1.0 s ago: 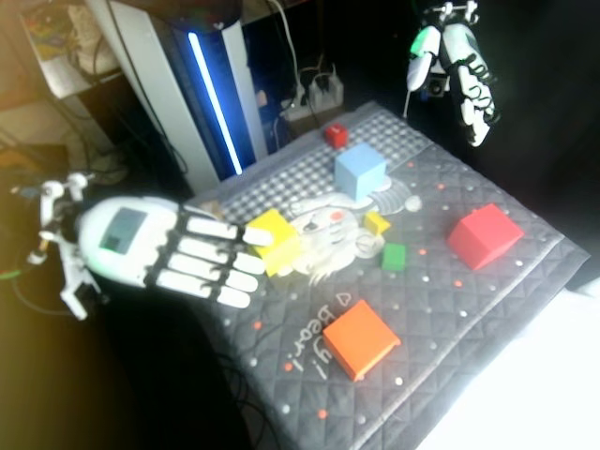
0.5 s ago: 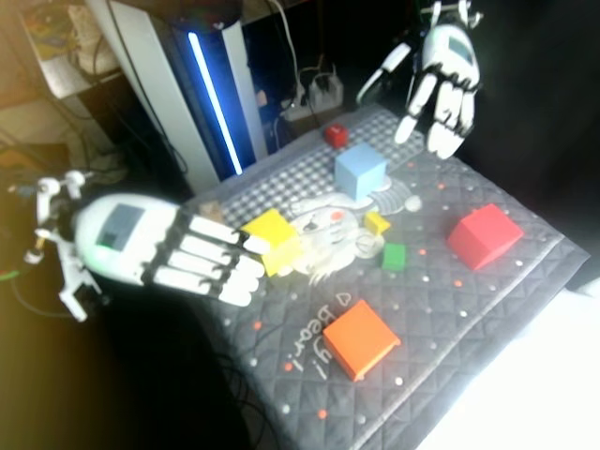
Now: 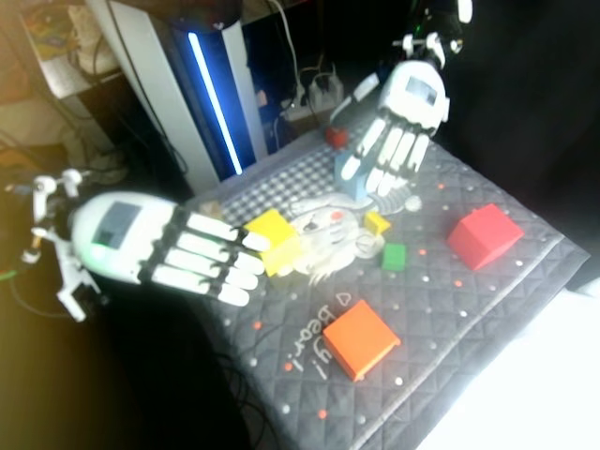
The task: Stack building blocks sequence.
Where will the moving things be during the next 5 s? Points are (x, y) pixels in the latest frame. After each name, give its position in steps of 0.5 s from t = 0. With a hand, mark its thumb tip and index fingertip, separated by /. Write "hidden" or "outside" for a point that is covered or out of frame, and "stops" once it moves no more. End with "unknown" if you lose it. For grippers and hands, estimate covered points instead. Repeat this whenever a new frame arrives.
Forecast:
light blue cube: (360, 172) (360, 172) (371, 171) (439, 162) (487, 171) (498, 196) (504, 207) stops
left robot hand: (190, 233)/(269, 245) (190, 233)/(269, 246) (188, 233)/(267, 246) (188, 233)/(267, 247) (189, 234)/(267, 249) (190, 235)/(268, 250) (190, 235)/(268, 250) (190, 235)/(268, 250) (203, 225)/(281, 225) (225, 212)/(303, 193) (247, 220)/(321, 192)
right robot hand: (330, 121)/(345, 177) (341, 146)/(351, 197) (352, 147)/(363, 194) (413, 145)/(447, 183) (455, 159)/(505, 195) (464, 184)/(515, 227) (469, 195)/(520, 241) (456, 196)/(529, 252) (425, 163)/(516, 199) (394, 116)/(487, 119) (384, 111)/(467, 121)

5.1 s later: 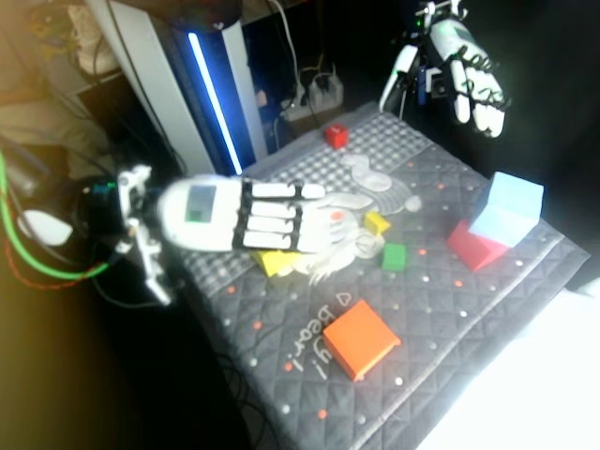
large yellow cube: (272, 242) (272, 242) (278, 242) (308, 246) (367, 295) (376, 321) (375, 325) stops
left robot hand: (251, 221)/(324, 192) (253, 232)/(330, 217) (260, 231)/(316, 231) (286, 231)/(347, 229) (338, 273)/(419, 291) (348, 297)/(423, 326) (347, 302)/(420, 330) (345, 304)/(416, 332) (345, 302)/(446, 323) (344, 281)/(465, 278) (301, 238)/(408, 206)
right robot hand: (382, 110)/(463, 122) (385, 112)/(470, 124) (384, 114)/(465, 127) (388, 115)/(467, 127) (388, 117)/(464, 133) (385, 118)/(460, 137) (385, 119)/(460, 137) (384, 120)/(459, 138) (384, 120)/(459, 138) (385, 119)/(460, 137) (385, 106)/(483, 118)

